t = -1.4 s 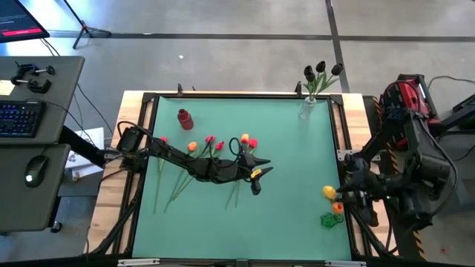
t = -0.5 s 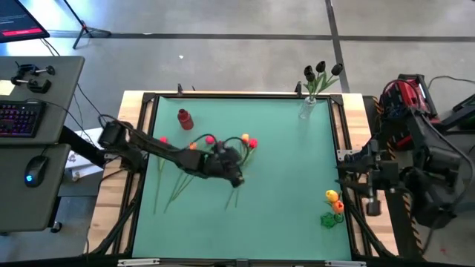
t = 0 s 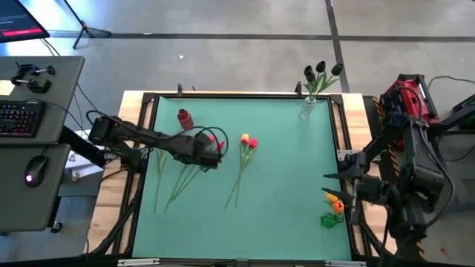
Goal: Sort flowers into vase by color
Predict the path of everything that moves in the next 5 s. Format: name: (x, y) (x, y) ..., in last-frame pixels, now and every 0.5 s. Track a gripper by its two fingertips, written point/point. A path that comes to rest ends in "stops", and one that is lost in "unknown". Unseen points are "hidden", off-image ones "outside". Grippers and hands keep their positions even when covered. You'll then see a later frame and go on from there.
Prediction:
orange tulip: (183, 171) (184, 171) (184, 171) (186, 169) (187, 163) (202, 155) (234, 148) (262, 162) (273, 170) (275, 174) (275, 174)
robot's left gripper: (193, 146)/(197, 150) (178, 159)/(182, 163) (182, 156)/(186, 160) (188, 157)/(192, 160) (191, 159)/(191, 159) (209, 144)/(209, 144) (238, 145)/(238, 145) (267, 164)/(267, 164) (278, 172)/(278, 172) stops
robot's right gripper: (321, 187)/(323, 176) (320, 190)/(322, 179) (320, 189)/(322, 178) (320, 190)/(322, 179) (320, 190)/(322, 180) (317, 178)/(320, 169) (303, 165)/(306, 159) (283, 172)/(285, 162) (278, 175)/(281, 163) (276, 176)/(277, 166) (275, 175)/(276, 168)

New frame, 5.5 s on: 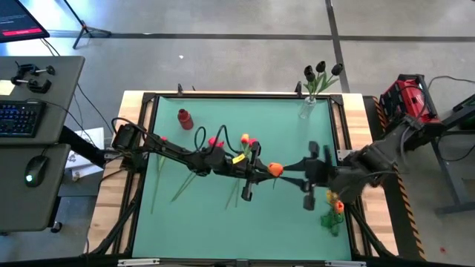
orange tulip: (275, 173) (276, 173) (276, 174) (277, 173) (277, 172) (278, 170) (275, 171) (274, 169) (274, 168) (282, 164) (318, 149)
robot's right gripper: (281, 177)/(281, 170) (286, 170)/(287, 163) (276, 169)/(277, 161) (277, 175)/(276, 159) (276, 170)/(276, 165) (285, 168)/(285, 167) (287, 169)/(288, 159) (285, 178)/(287, 165) (273, 174)/(275, 162) (276, 165)/(276, 164) (327, 138)/(327, 138)

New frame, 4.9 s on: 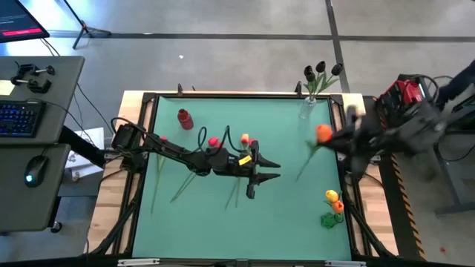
orange tulip: (314, 148) (332, 149) (338, 160) (337, 165) (344, 172) (344, 178) (335, 190) (338, 197) (333, 198) (330, 193) (330, 194)
yellow tulip: (332, 202) (334, 204) (336, 205) (337, 205) (345, 213) (357, 228) stops
robot's right gripper: (315, 143)/(315, 143) (352, 137)/(352, 137) (331, 156)/(331, 156) (331, 167)/(331, 167) (337, 165)/(337, 165) (342, 174)/(342, 174) (333, 186)/(333, 186) (337, 195)/(337, 195) (337, 202)/(337, 195) (343, 203)/(342, 193) (345, 198)/(343, 187)

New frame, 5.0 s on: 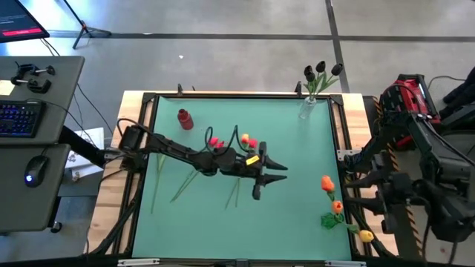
orange tulip: (330, 194) (331, 194) (331, 194) (331, 194) (328, 200) (327, 202) (329, 200) (330, 198) (335, 202) stops
robot's left gripper: (288, 171)/(287, 177) (311, 176)/(310, 182) (316, 172)/(314, 182) (323, 170)/(320, 182) (325, 187)/(320, 198) (327, 184)/(322, 196) (327, 182)/(322, 194) (322, 167)/(319, 178) (315, 163)/(313, 174) (299, 141)/(301, 152) (261, 120)/(264, 129)
robot's right gripper: (345, 198)/(343, 187) (336, 195)/(335, 184) (335, 196)/(334, 185) (331, 196)/(330, 186) (332, 197)/(331, 186) (331, 202)/(330, 192) (318, 186)/(319, 178) (314, 183)/(315, 176) (336, 196)/(336, 189) (333, 174)/(332, 167) (313, 151)/(316, 143)

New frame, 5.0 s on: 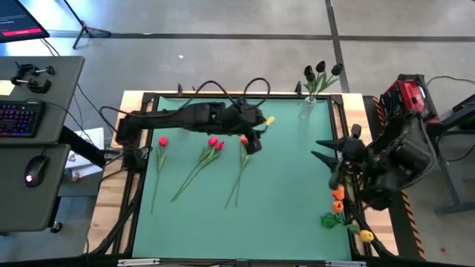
orange tulip: (242, 162) (242, 162) (242, 162) (242, 162) (242, 162) (242, 162) (242, 162) (242, 162) (245, 159) (250, 142) (256, 126)
robot's left gripper: (261, 120)/(264, 129) (227, 132)/(230, 141) (226, 154)/(229, 163) (232, 163)/(235, 172) (236, 163)/(239, 171) (237, 140)/(241, 144) (242, 136)/(247, 139) (240, 143)/(246, 145) (245, 146)/(248, 147) (253, 133)/(253, 133) (256, 107)/(256, 107)
robot's right gripper: (313, 151)/(316, 143) (291, 151)/(296, 144) (253, 196)/(253, 187) (257, 162)/(258, 153) (271, 149)/(273, 141) (278, 124)/(283, 118) (283, 117)/(286, 114) (290, 120)/(293, 118) (295, 120)/(298, 116) (301, 124)/(303, 121) (288, 122)/(291, 120)

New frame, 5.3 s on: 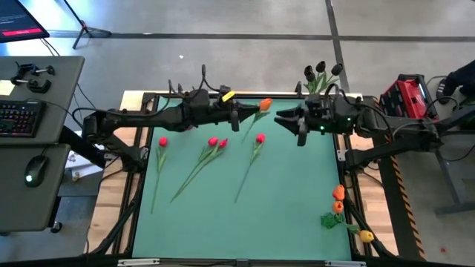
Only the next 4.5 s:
orange tulip: (259, 116) (260, 119) (263, 121) (263, 122) (269, 123) (308, 129) (336, 141) (322, 151) (333, 152) (335, 163)
robot's left gripper: (259, 107)/(259, 107) (261, 112)/(261, 112) (262, 116)/(262, 116) (262, 116)/(262, 116) (262, 117)/(262, 117) (261, 121)/(262, 125) (261, 121)/(262, 125) (259, 116)/(260, 120) (258, 112)/(260, 116) (258, 112)/(260, 116)
robot's right gripper: (275, 119)/(277, 114) (272, 116)/(273, 109) (263, 116)/(265, 109) (259, 116)/(260, 112) (261, 113)/(261, 112) (306, 116)/(306, 116) (335, 131)/(335, 131) (311, 146)/(311, 146) (329, 146)/(329, 146) (325, 167)/(325, 167)

